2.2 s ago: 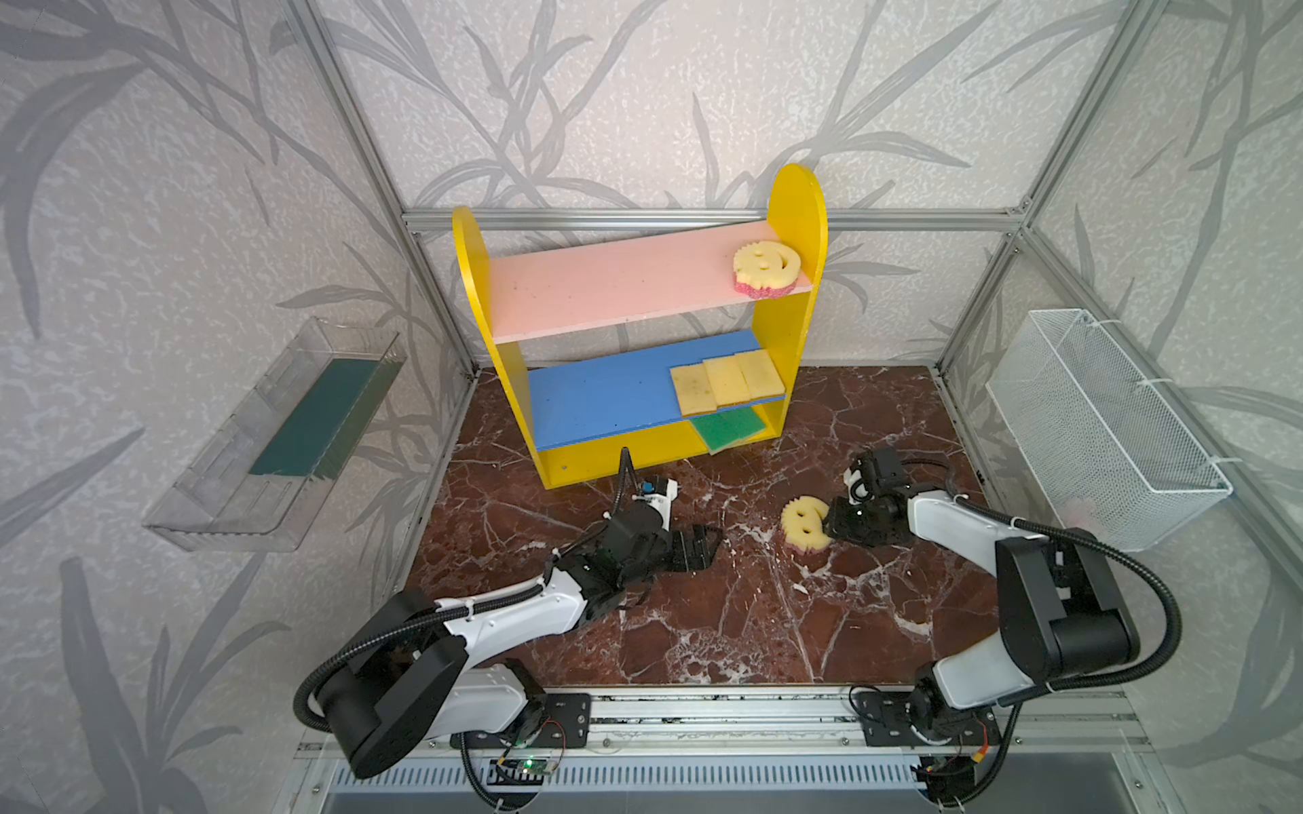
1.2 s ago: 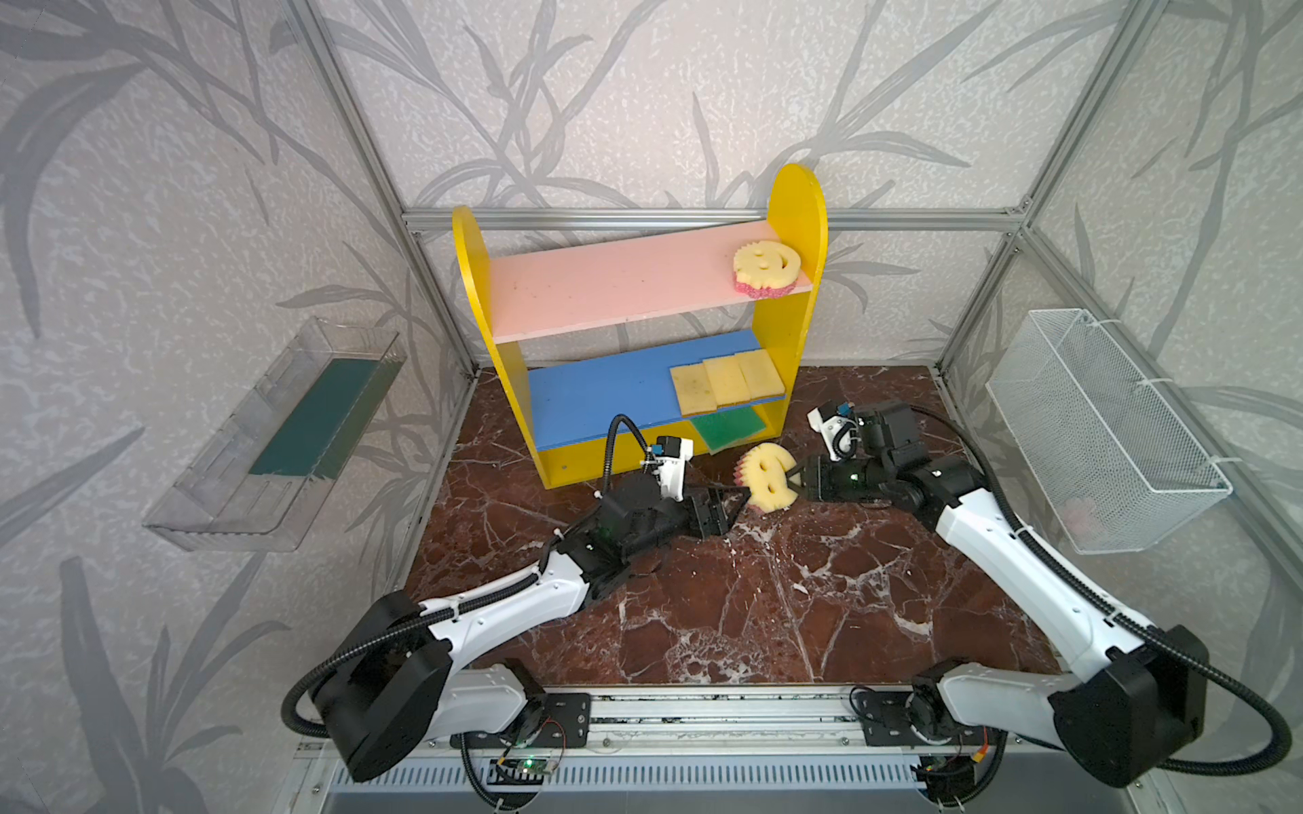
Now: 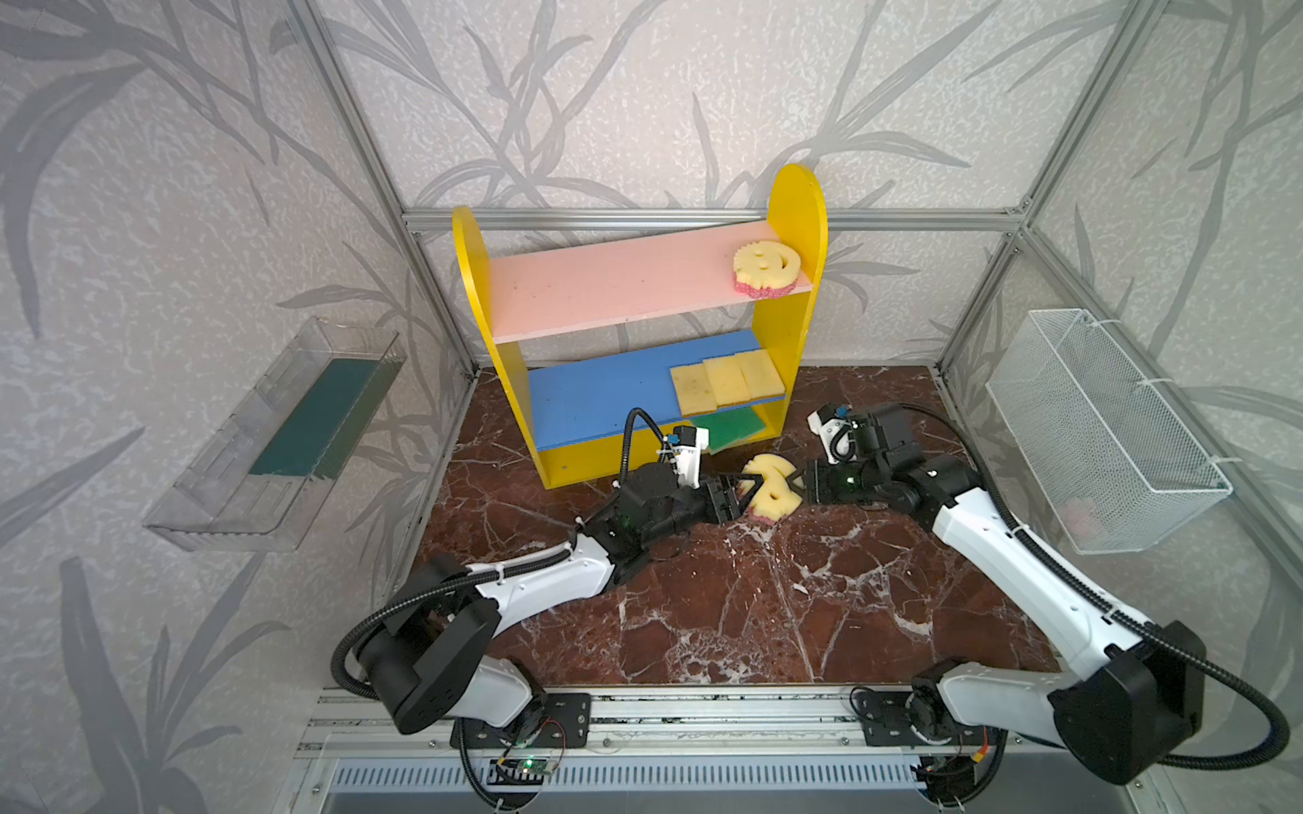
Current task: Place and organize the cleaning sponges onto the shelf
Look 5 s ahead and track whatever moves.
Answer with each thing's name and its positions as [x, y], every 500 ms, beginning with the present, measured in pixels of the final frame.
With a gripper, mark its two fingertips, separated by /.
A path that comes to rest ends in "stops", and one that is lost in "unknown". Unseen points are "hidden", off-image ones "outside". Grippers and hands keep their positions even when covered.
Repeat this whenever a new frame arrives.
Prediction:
yellow and pink smiley sponge: [772, 488] [772, 488] [767, 484] [756, 465] [741, 407] [721, 310] [700, 266] stops
robot's left gripper: [739, 480]/[763, 481] [743, 484]/[762, 484] [744, 482]/[758, 481] [716, 470]/[731, 470] [706, 401]/[724, 402] [688, 299]/[709, 297] [662, 273]/[679, 266] [668, 261]/[688, 250] [666, 263]/[698, 245] [661, 279]/[708, 268] [594, 401]/[648, 395]
robot's right gripper: [785, 483]/[797, 483] [786, 482]/[798, 482] [782, 480]/[806, 480] [798, 462]/[831, 465] [802, 462]/[833, 466] [797, 480]/[828, 484] [791, 487]/[821, 490] [787, 488]/[818, 491] [786, 487]/[817, 490] [791, 482]/[824, 484] [808, 479]/[852, 478]

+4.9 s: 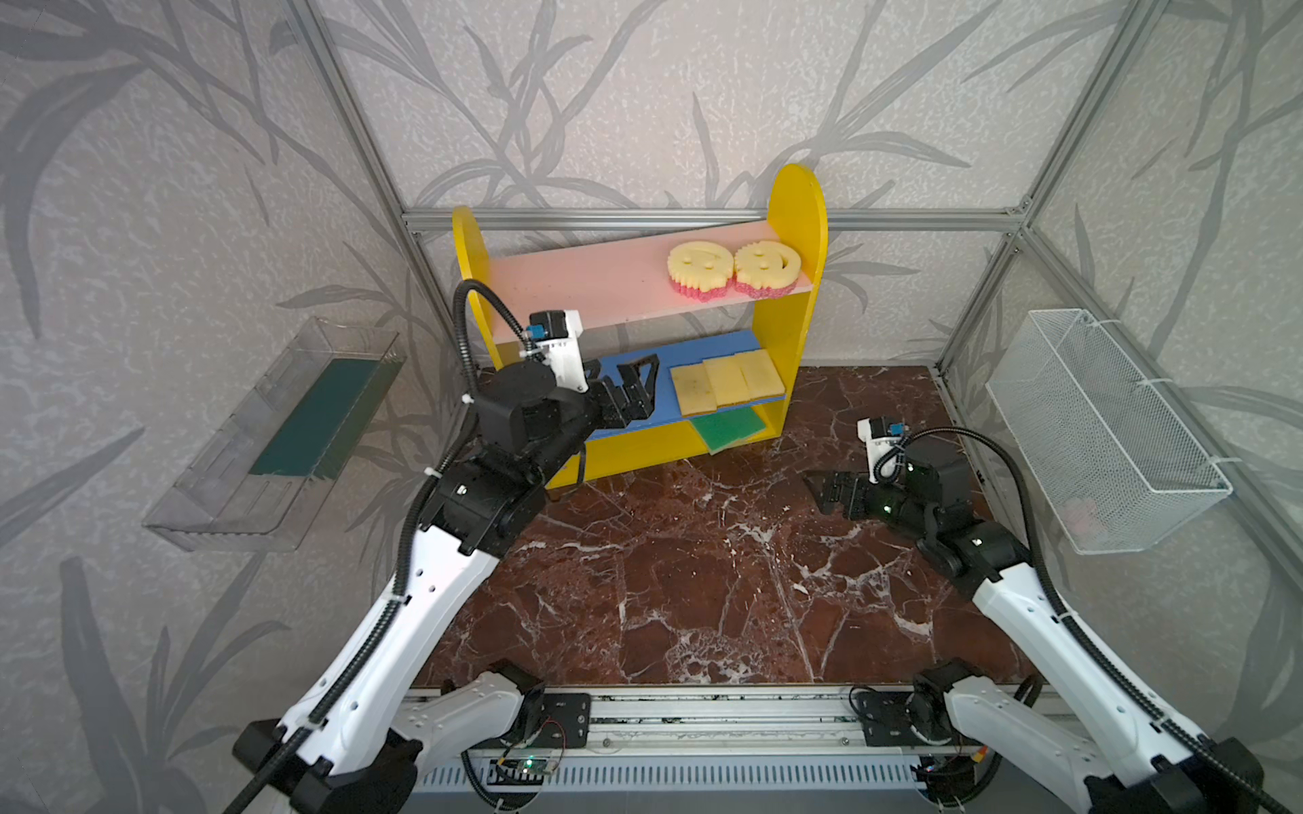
robot's left gripper: [603, 366]/[658, 361] [554, 494]/[606, 478] [506, 502]/[556, 483] [499, 477]/[550, 465] [512, 493]/[562, 486] [502, 477]/[552, 466] stops
robot's right gripper: [805, 475]/[847, 473] [836, 503]/[889, 502] [850, 492]/[904, 493] [852, 476]/[906, 478] [838, 491]/[891, 486] [843, 466]/[894, 463] stops

